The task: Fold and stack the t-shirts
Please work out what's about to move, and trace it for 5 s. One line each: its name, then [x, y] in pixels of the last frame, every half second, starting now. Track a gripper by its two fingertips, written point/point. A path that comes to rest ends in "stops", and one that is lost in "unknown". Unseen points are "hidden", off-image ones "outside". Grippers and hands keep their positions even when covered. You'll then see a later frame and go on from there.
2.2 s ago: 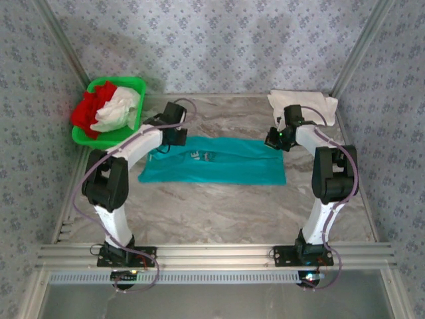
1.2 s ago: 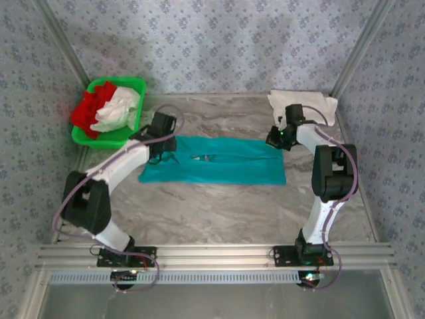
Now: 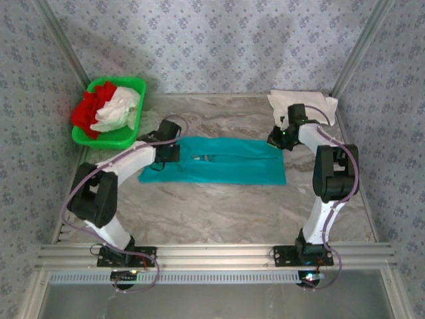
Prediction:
teal t-shirt: [212, 160] [212, 161] [212, 162] [212, 162] [212, 162] [212, 163] [212, 164] [213, 165] [217, 165] [222, 166] [224, 167]
robot's left gripper: [169, 155]/[169, 155] [166, 148]/[166, 148] [163, 160]/[163, 160] [163, 161]/[163, 161] [163, 161]/[163, 161] [163, 161]/[163, 161] [162, 161]/[163, 161] [163, 160]/[163, 160] [162, 161]/[163, 161] [174, 147]/[174, 147] [194, 112]/[194, 112]
robot's right gripper: [269, 143]/[271, 144] [273, 139]/[278, 142] [275, 156]/[276, 156] [280, 155]/[280, 156] [272, 147]/[273, 147] [269, 161]/[270, 161] [270, 165]/[271, 165] [263, 145]/[263, 145] [259, 160]/[260, 160] [266, 173]/[266, 173] [247, 193]/[247, 193]

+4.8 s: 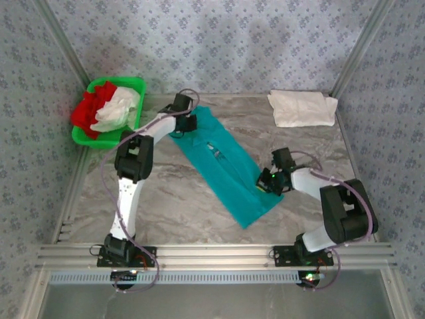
teal t-shirt: [224, 166] [224, 167] [224, 169] [224, 166] [224, 157] [224, 148] stops
robot's left gripper: [191, 127]/[191, 127] [178, 109]/[178, 109] [184, 141]/[184, 141] [191, 134]/[191, 134] [203, 119]/[203, 119] [189, 111]/[195, 110] [170, 120]/[181, 119] [195, 182]/[205, 181] [202, 194]/[211, 193] [203, 196]/[210, 195] [204, 199]/[209, 197]
robot's right gripper: [258, 186]/[258, 186] [250, 169]/[251, 169] [227, 144]/[227, 144] [232, 152]/[233, 152] [234, 143]/[235, 143] [239, 137]/[239, 137] [246, 137]/[252, 140] [252, 182]/[259, 186] [252, 193]/[259, 197] [249, 194]/[255, 197] [249, 195]/[252, 197]

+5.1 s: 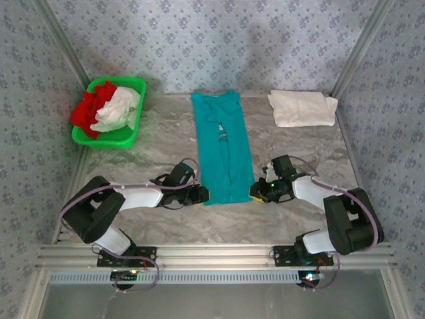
teal t-shirt: [224, 148] [224, 148] [224, 148] [223, 148] [222, 148] [220, 148] [219, 149] [215, 161] [213, 164] [212, 152] [212, 148]
robot's left gripper: [204, 199]/[209, 198] [201, 201]/[208, 199] [208, 199]/[215, 198] [209, 199]/[209, 199] [204, 201]/[204, 200] [202, 201]/[202, 201] [200, 201]/[200, 201] [195, 213]/[195, 213] [192, 212]/[192, 212] [189, 185]/[189, 185] [189, 165]/[189, 165]
robot's right gripper: [249, 195]/[253, 196] [251, 194]/[255, 196] [252, 194]/[255, 196] [251, 194]/[257, 197] [247, 197]/[254, 200] [246, 199]/[247, 200] [243, 197]/[244, 197] [240, 210]/[241, 210] [243, 211]/[244, 211] [241, 182]/[241, 182] [236, 159]/[237, 160]

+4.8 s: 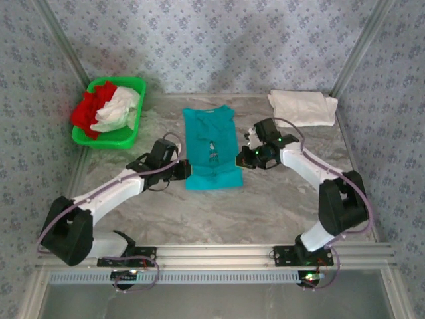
robot's left gripper: [190, 170]/[190, 170] [191, 155]/[191, 155] [190, 149]/[190, 149] [186, 137]/[196, 137] [190, 128]/[196, 128] [203, 159]/[205, 158] [199, 164]/[203, 163] [194, 176]/[198, 176] [184, 174]/[192, 171] [182, 183]/[191, 179] [183, 183]/[191, 179]
robot's right gripper: [237, 165]/[237, 165] [236, 150]/[236, 150] [234, 145]/[234, 145] [231, 130]/[236, 133] [240, 132]/[240, 132] [226, 153]/[227, 153] [226, 164]/[226, 164] [223, 174]/[223, 175] [231, 172]/[233, 173] [236, 176]/[242, 179] [236, 175]/[242, 179]

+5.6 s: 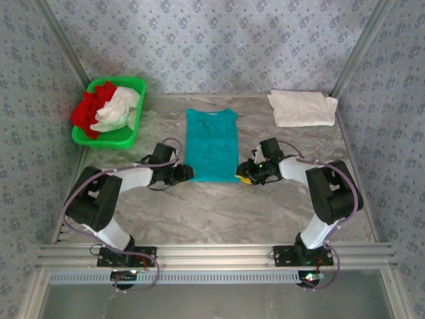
teal t-shirt: [212, 146] [212, 146] [212, 146] [212, 146] [214, 161] [215, 162] [215, 151] [215, 149] [215, 153] [215, 152] [215, 149]
robot's left gripper: [185, 179]/[193, 175] [189, 177]/[189, 177] [189, 177]/[189, 177] [189, 176]/[189, 176] [190, 195]/[190, 195] [191, 177]/[191, 177] [189, 144]/[189, 144] [190, 134]/[190, 134] [191, 176]/[191, 176] [187, 147]/[187, 147] [182, 126]/[192, 125]
robot's right gripper: [236, 175]/[241, 179] [235, 177]/[241, 181] [232, 177]/[238, 182] [234, 176]/[235, 176] [237, 195]/[237, 196] [242, 174]/[242, 174] [238, 140]/[239, 140] [238, 131]/[239, 131] [244, 172]/[244, 172] [240, 143]/[240, 143] [234, 122]/[241, 126]

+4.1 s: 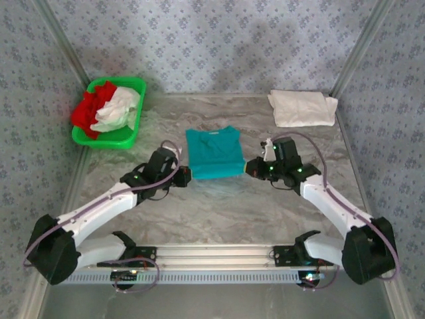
teal t-shirt: [215, 154] [215, 151] [215, 149] [214, 147] [214, 146] [214, 146] [213, 146] [217, 141] [227, 132] [250, 117] [269, 106]
robot's left gripper: [189, 173]/[189, 173] [188, 146]/[188, 146] [179, 116]/[190, 114] [201, 136]/[206, 136] [198, 148]/[202, 148] [198, 148]/[202, 148] [198, 148]/[202, 148] [197, 148]/[203, 147] [178, 132]/[191, 131] [166, 140]/[180, 138] [166, 140]/[180, 139]
robot's right gripper: [245, 169]/[246, 169] [239, 139]/[239, 139] [236, 112]/[243, 117] [224, 138]/[225, 138] [226, 147]/[229, 149] [237, 141]/[245, 147] [227, 145]/[235, 151] [225, 143]/[226, 144] [240, 133]/[241, 134] [249, 120]/[251, 120] [274, 98]/[276, 97]

